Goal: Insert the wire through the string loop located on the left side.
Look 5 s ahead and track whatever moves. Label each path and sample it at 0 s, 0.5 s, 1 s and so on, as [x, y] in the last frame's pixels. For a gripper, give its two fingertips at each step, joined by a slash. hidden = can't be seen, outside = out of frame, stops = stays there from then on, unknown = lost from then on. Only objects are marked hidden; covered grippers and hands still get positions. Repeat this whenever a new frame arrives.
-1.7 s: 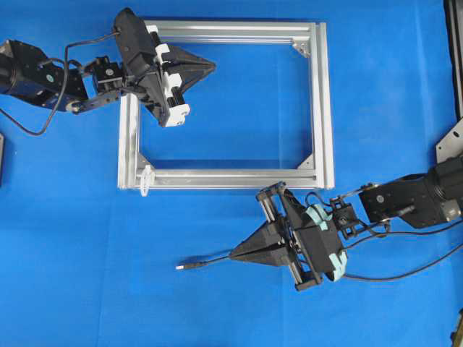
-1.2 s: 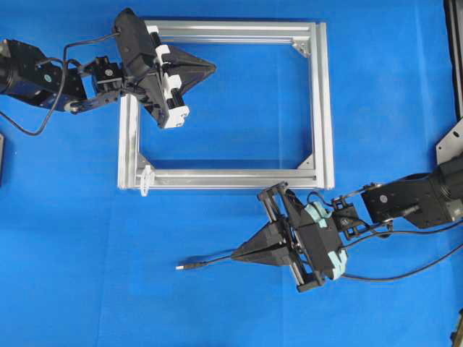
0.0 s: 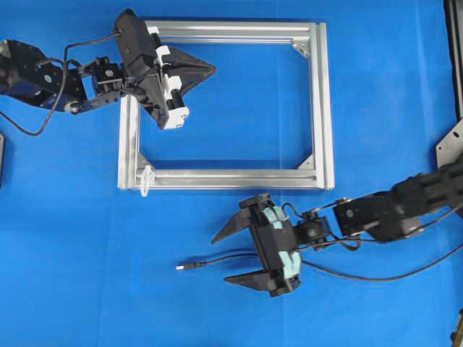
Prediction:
black wire with plug: [322, 269] [322, 269] [322, 269] [322, 266] [321, 261] [322, 261] [322, 261] [323, 261] [322, 243] [320, 211] [318, 202]
robot's right gripper: [226, 287]/[214, 241] [220, 288]/[209, 244] [213, 266]/[213, 265] [214, 265]/[214, 265] [218, 264]/[218, 263] [219, 263]/[218, 262] [219, 263]/[219, 262] [220, 263]/[219, 262] [220, 240]/[220, 239] [217, 180]/[217, 180] [211, 170]/[211, 169]

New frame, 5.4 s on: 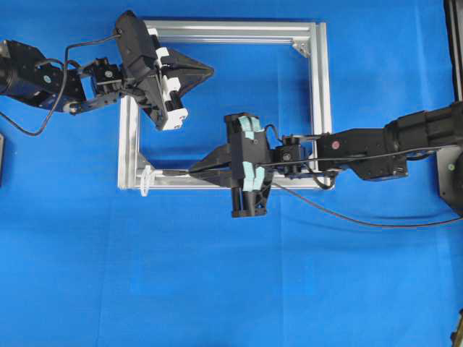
black wire with plug: [310, 202] [305, 208] [305, 208] [305, 209] [305, 209] [305, 209] [301, 210] [296, 210] [293, 210] [289, 210] [288, 210]
robot's left gripper: [213, 70]/[214, 73] [213, 70]/[214, 72] [214, 69]/[215, 72] [213, 70]/[214, 72] [213, 69]/[215, 72] [213, 70]/[215, 72] [213, 70]/[215, 72] [214, 69]/[215, 72] [213, 69]/[214, 72] [166, 77]/[167, 80] [138, 87]/[139, 89]
robot's right gripper: [192, 174]/[192, 173] [185, 176]/[185, 175] [185, 176]/[185, 175] [185, 177]/[185, 176] [185, 177]/[185, 176] [185, 177]/[185, 176] [181, 180]/[181, 179] [154, 178]/[154, 177] [150, 178]/[150, 177] stops

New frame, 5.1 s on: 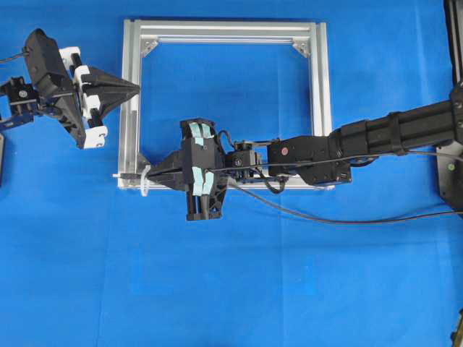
robot's left gripper: [137, 87]/[138, 90] [139, 134]/[139, 138] [132, 178]/[132, 181] [133, 173]/[131, 186] [136, 157]/[129, 205] [137, 158]/[131, 204] [141, 159]/[136, 204] [141, 158]/[136, 204] [142, 166]/[139, 194] [137, 175]/[136, 182] [137, 175]/[136, 182]

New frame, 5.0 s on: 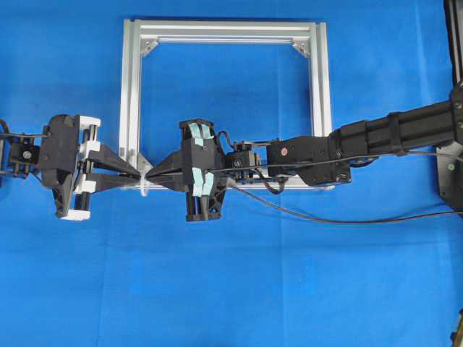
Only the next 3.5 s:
black wire with plug: [288, 210] [288, 211] [272, 215] [256, 218] [250, 218] [249, 218] [252, 218] [257, 218]
robot's left gripper: [137, 174]/[136, 182] [136, 175]/[136, 182] [115, 175]/[114, 182] [68, 170]/[66, 177] [56, 169]/[54, 177] [55, 169]/[54, 177] [58, 152]/[50, 194] [56, 140]/[44, 186]
robot's right gripper: [149, 179]/[149, 178] [154, 205]/[155, 160] [154, 206]/[155, 160] [154, 207]/[155, 160] [154, 207]/[155, 160] [154, 207]/[155, 160] [154, 207]/[155, 160] [146, 200]/[147, 149]

